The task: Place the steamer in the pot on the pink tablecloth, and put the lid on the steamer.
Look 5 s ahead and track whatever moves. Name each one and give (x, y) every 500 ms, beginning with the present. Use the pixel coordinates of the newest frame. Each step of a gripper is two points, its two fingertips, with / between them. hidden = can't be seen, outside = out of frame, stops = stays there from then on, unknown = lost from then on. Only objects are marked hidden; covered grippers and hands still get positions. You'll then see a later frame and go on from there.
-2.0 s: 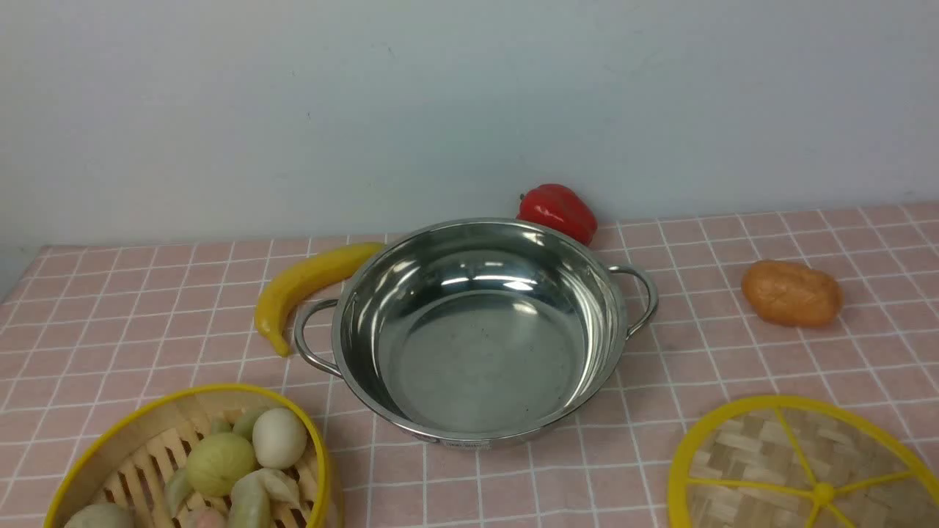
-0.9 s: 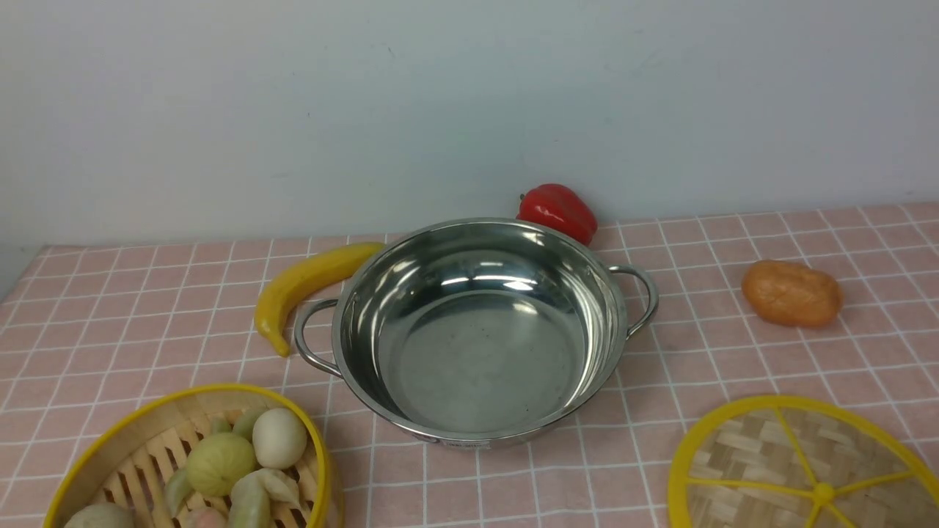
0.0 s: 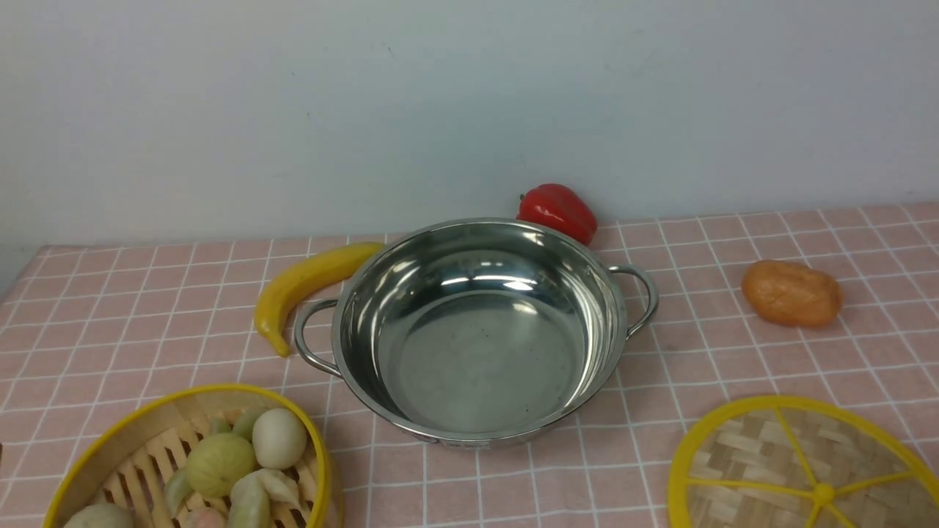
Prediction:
yellow-rimmed bamboo steamer with dumplings: (191, 496) (191, 496) (191, 496) (191, 496) (167, 493) (135, 261) (377, 268) (448, 298) (467, 322) (472, 330) (472, 330)
robot's left gripper: outside outside outside outside outside (181, 367)/(184, 373) (405, 371)/(405, 377) (460, 373)/(461, 379) (476, 392)/(477, 402) (469, 346)/(486, 398) (262, 182)/(263, 182)

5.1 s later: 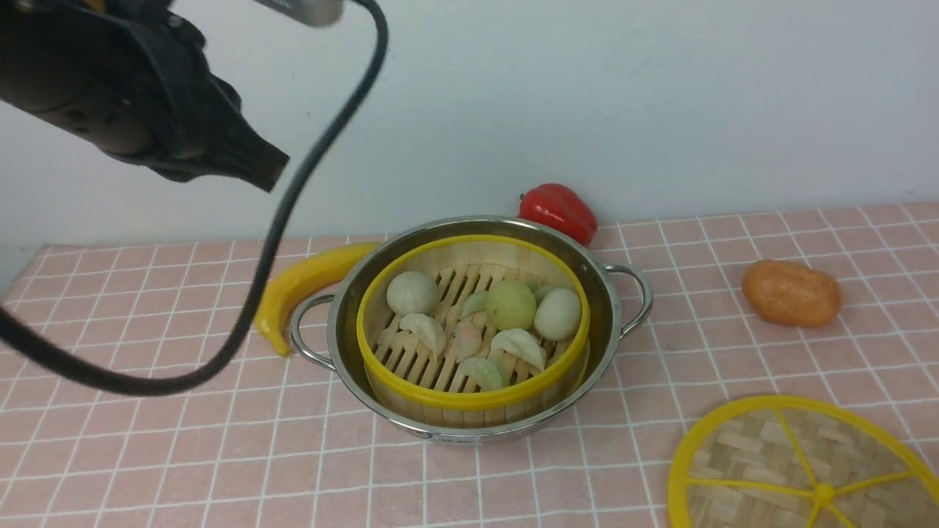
yellow-rimmed woven bamboo lid: (816, 500) (816, 500) (816, 500) (816, 500) (816, 500) (816, 500) (816, 500) (816, 500) (816, 500) (815, 498) (803, 463)
robot's left gripper: (244, 162)/(245, 163) (248, 116)/(257, 120) (131, 418)/(153, 424) outside outside stops
robot's right gripper: outside outside outside outside outside outside outside outside (804, 468)/(834, 455) (822, 518)/(852, 504) (824, 475)/(840, 469)

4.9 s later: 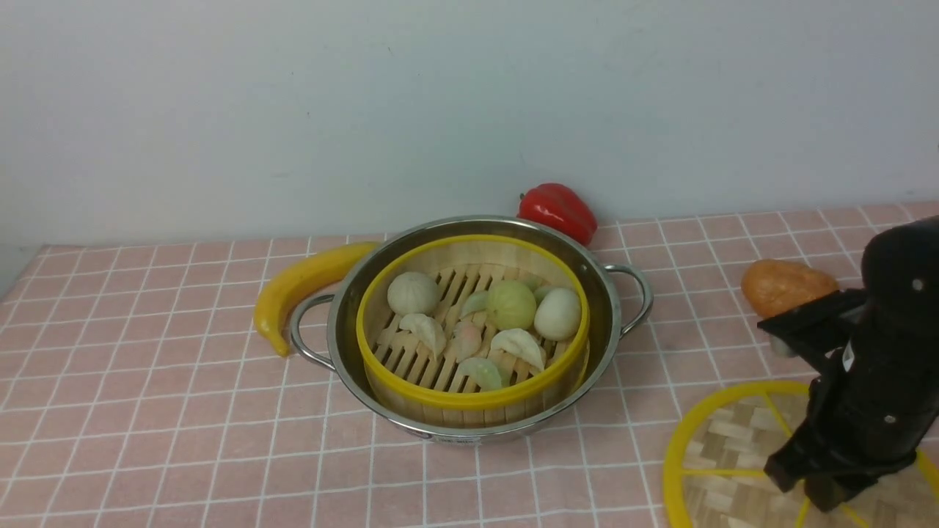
yellow-rimmed woven bamboo lid: (810, 490) (776, 358) (575, 272) (558, 252) (575, 279) (537, 285) (498, 291) (500, 294) (475, 287) (464, 296) (453, 308)
robot's right gripper: (823, 499)/(839, 493) (826, 361)/(843, 353) (539, 226)/(550, 215) (501, 219)/(514, 210) (657, 306)/(674, 298) (665, 266)/(683, 262) (509, 243)/(525, 238) (520, 285)/(530, 272) (493, 278)/(502, 265) (480, 272)/(487, 260) (475, 255)/(476, 254)

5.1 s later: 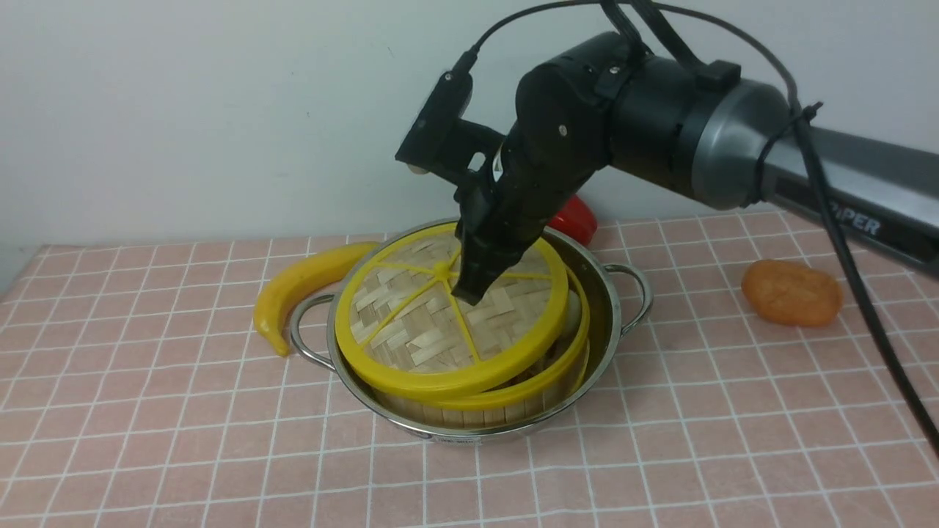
yellow-rimmed bamboo steamer with dumplings: (472, 330) (472, 330) (472, 330) (473, 329) (479, 324) (484, 320) stops
yellow-rimmed woven bamboo lid: (452, 309) (452, 309) (457, 312) (467, 314) (477, 308) (482, 305) stops
two-handled stainless steel pot: (472, 327) (472, 327) (472, 327) (474, 326) (480, 322) (484, 318) stops
robot's right gripper: (475, 255)/(476, 254) (427, 265)/(443, 243) (423, 276)/(434, 261) (443, 276)/(452, 263) (463, 259)/(473, 249) (461, 273)/(471, 263) (454, 274)/(479, 253) (466, 266)/(498, 240) (474, 255)/(495, 238) (447, 244)/(491, 211) (452, 143)/(452, 143)

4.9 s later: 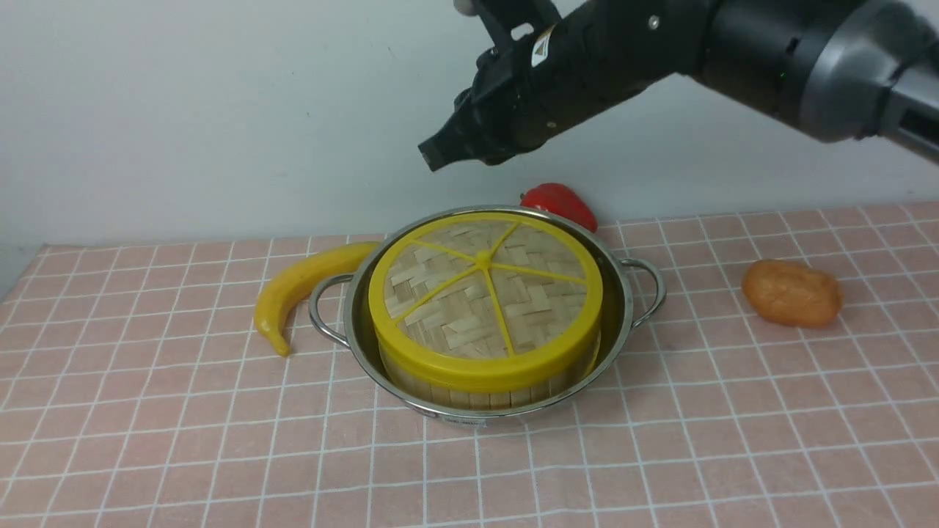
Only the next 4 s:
robot's right gripper: (457, 146)/(457, 146) (407, 75)/(407, 75) (599, 244)/(601, 242) outside outside outside outside stops

